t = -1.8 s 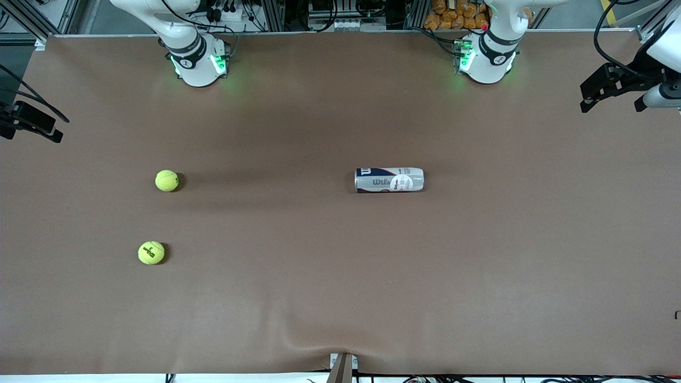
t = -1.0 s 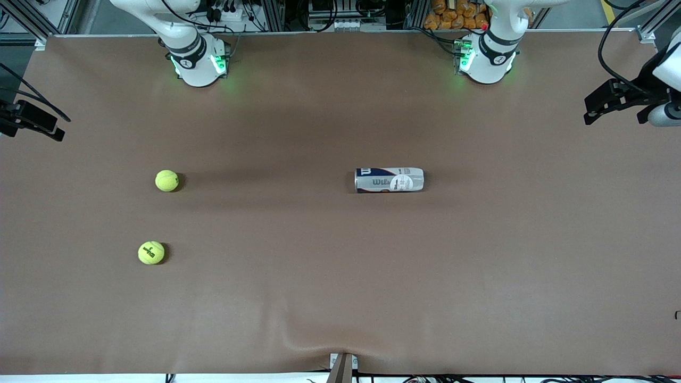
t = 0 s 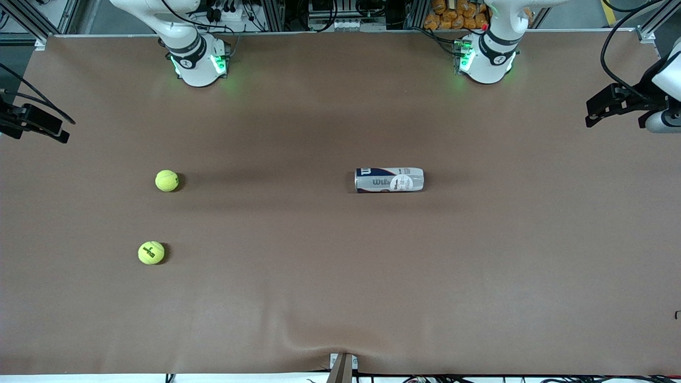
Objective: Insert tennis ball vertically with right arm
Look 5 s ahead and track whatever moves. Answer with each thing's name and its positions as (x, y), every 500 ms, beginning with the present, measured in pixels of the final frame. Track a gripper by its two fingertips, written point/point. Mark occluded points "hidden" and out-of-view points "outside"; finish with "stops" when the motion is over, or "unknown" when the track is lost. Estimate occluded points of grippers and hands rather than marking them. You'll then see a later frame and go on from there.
robot's left gripper: (589, 124)/(638, 124) (587, 123)/(635, 124) (581, 123)/(630, 124) (568, 128)/(616, 130) (545, 127)/(592, 132) (525, 129)/(570, 136) (501, 134)/(545, 144) (463, 147)/(502, 161) (437, 153)/(465, 177) (435, 152)/(447, 183) (416, 155)/(420, 185)
robot's right gripper: (23, 135)/(66, 139) (6, 137)/(50, 142) (2, 137)/(46, 142) (0, 134)/(44, 140) (27, 137)/(67, 142) (62, 119)/(100, 123) (79, 118)/(114, 123) (75, 143)/(109, 149) (87, 178)/(121, 183) (108, 207)/(140, 211) (133, 230)/(162, 233)

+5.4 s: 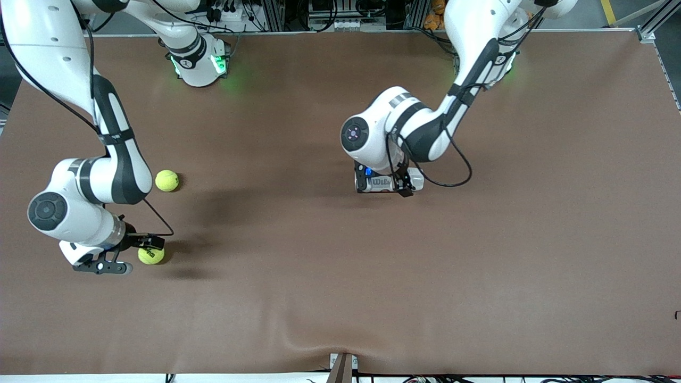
yellow tennis ball with black logo: (151, 252) (151, 252) (151, 252) (151, 252) (151, 252) (145, 256) (127, 261) (100, 252) (87, 223) (89, 193) (93, 173)
robot's left gripper: (407, 160)/(412, 188) (401, 158)/(406, 185) (404, 162)/(405, 188) (401, 165)/(401, 191) (401, 166)/(400, 192) (402, 166)/(401, 192) (403, 168)/(401, 194) (402, 169)/(401, 194) (404, 166)/(403, 191) (404, 169)/(403, 189) (399, 172)/(398, 193)
robot's right gripper: (129, 244)/(159, 246) (126, 256)/(157, 254) (133, 252)/(163, 250) (133, 254)/(163, 252) (137, 256)/(164, 254) (139, 258)/(160, 256) (116, 268)/(139, 267) (88, 257)/(114, 256) (76, 228)/(102, 228) (84, 195)/(106, 196) (88, 173)/(109, 174)

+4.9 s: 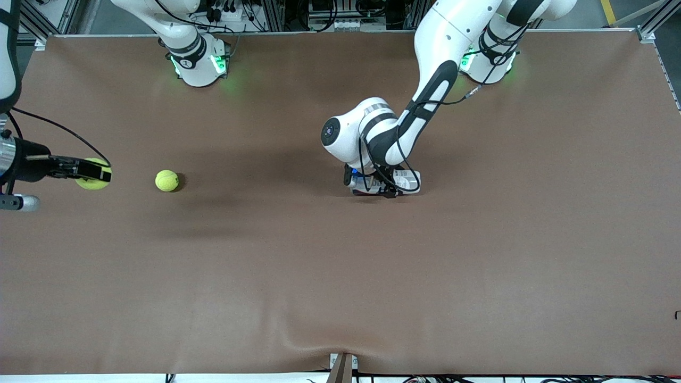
yellow tennis ball with black logo: (93, 173) (96, 167) (99, 161) (115, 159) (131, 157) (157, 162) (210, 172) (268, 195) (306, 215) (324, 223) (329, 227)
Wilson tennis ball can: (385, 182) (349, 198) (313, 214) (322, 228) (332, 242) (338, 244) stops
robot's left gripper: (401, 171)/(399, 192) (372, 185)/(373, 205) (324, 209)/(332, 227) (306, 235)/(322, 254) (318, 240)/(334, 258) (328, 243)/(343, 260) stops
robot's right gripper: (88, 176)/(109, 177) (90, 166)/(112, 166) (94, 164)/(116, 164) (106, 160)/(128, 162) (125, 159)/(147, 163) (151, 162)/(173, 169) (195, 168)/(216, 178) (259, 188)/(278, 202) (299, 215)/(317, 227) (319, 220)/(340, 228) (322, 224)/(344, 231)

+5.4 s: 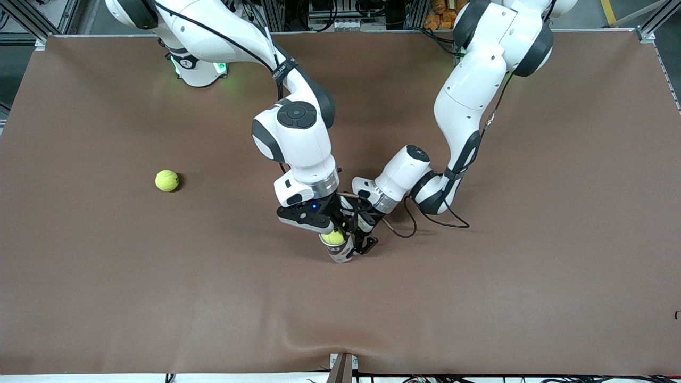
robot's right gripper: (324, 232)/(346, 238) (319, 229)/(351, 237) (310, 227)/(342, 236) (296, 214)/(330, 224) (223, 204)/(259, 215) (183, 190)/(215, 203) (148, 194)/(179, 204) (134, 190)/(164, 196) (148, 174)/(175, 179) (152, 175)/(178, 179) (157, 176)/(174, 179)

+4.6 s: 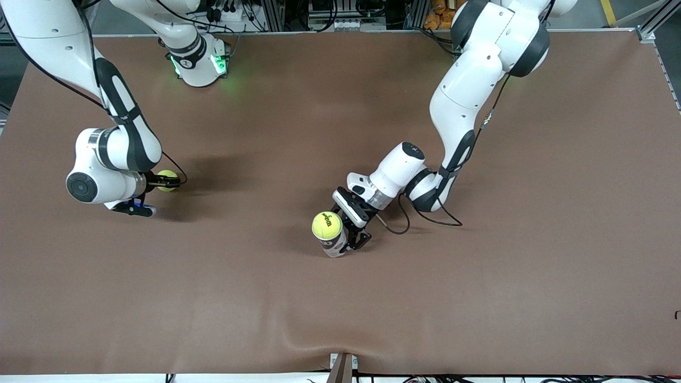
yellow tennis ball: (167, 181) (166, 183) (167, 200) (231, 203) (285, 208) (316, 215) (325, 222) (327, 224) (328, 226) stops
robot's right gripper: (151, 175)/(176, 179) (157, 179)/(175, 182) (159, 196)/(179, 199) (226, 196)/(246, 202) (286, 199)/(306, 207) (316, 206)/(336, 215) (317, 215)/(336, 223) (313, 212)/(341, 224) (310, 214)/(338, 226) (247, 228)/(278, 237) (175, 224)/(206, 232)

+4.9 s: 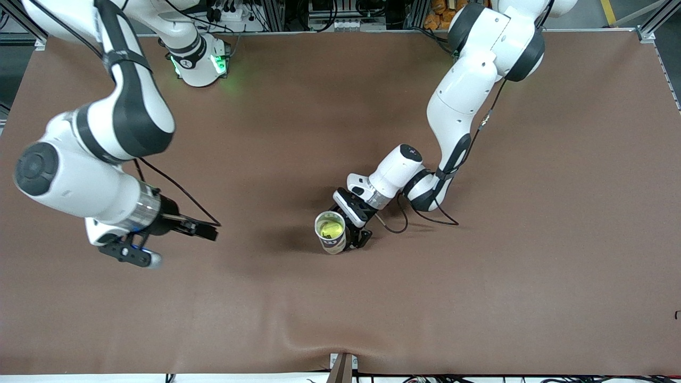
robot's left gripper: (327, 228)/(343, 250) (328, 231)/(345, 253) (332, 230)/(349, 251) (340, 226)/(358, 246) (344, 225)/(362, 245) (359, 223)/(376, 244) (384, 229)/(405, 252) (388, 229)/(410, 251) (377, 228)/(400, 247) (387, 226)/(414, 243) (395, 217)/(424, 232)
robot's right gripper: (182, 227)/(213, 235) (119, 200)/(155, 202) (78, 181)/(116, 183) (17, 135)/(60, 138) (20, 126)/(63, 128) (20, 126)/(64, 127) (19, 127)/(63, 128) (17, 135)/(62, 136) (20, 138)/(64, 139) stops

